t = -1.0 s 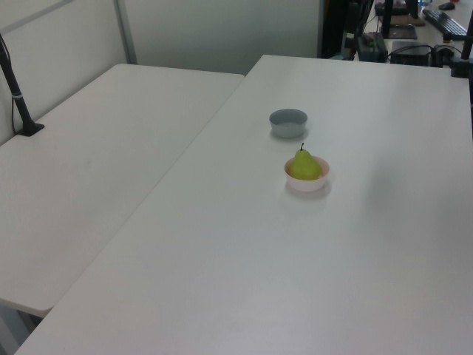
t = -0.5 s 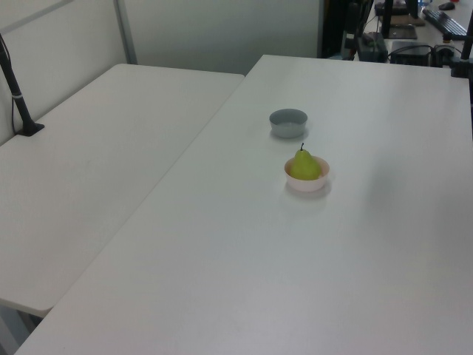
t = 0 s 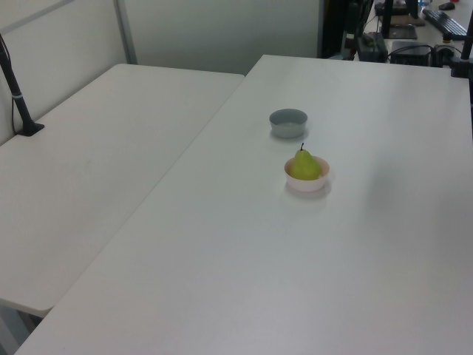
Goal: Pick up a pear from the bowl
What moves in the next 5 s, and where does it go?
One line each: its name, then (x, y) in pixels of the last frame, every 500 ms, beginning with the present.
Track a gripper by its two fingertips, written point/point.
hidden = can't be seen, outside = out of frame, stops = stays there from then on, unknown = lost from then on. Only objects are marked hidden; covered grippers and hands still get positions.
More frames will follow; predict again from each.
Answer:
green pear: (305, 167) (305, 167) (305, 167) (305, 167) (305, 167) (305, 167) (305, 167) (305, 167) (302, 160) (307, 132) (327, 92)
gripper: (357, 37)/(349, 48) (356, 38)/(349, 50) (344, 64)/(347, 77) (322, 104)/(320, 120) (312, 136)/(308, 153) (309, 152)/(307, 169) (304, 157)/(302, 175) (303, 162)/(302, 175) (302, 158)/(300, 171) (304, 129)/(302, 141) (329, 85)/(326, 95)

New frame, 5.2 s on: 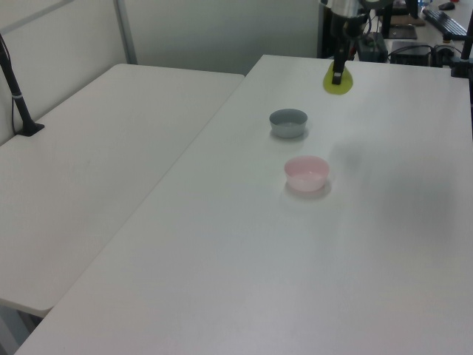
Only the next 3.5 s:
green pear: (338, 79) (355, 74) (356, 92) (357, 101) (356, 104) stops
gripper: (339, 74)/(336, 83) (357, 68)/(355, 78) (356, 88)/(354, 98) (358, 98)/(356, 108) (356, 99)/(354, 111) (358, 81)/(355, 95) (365, 47)/(362, 59) (378, 24)/(376, 34)

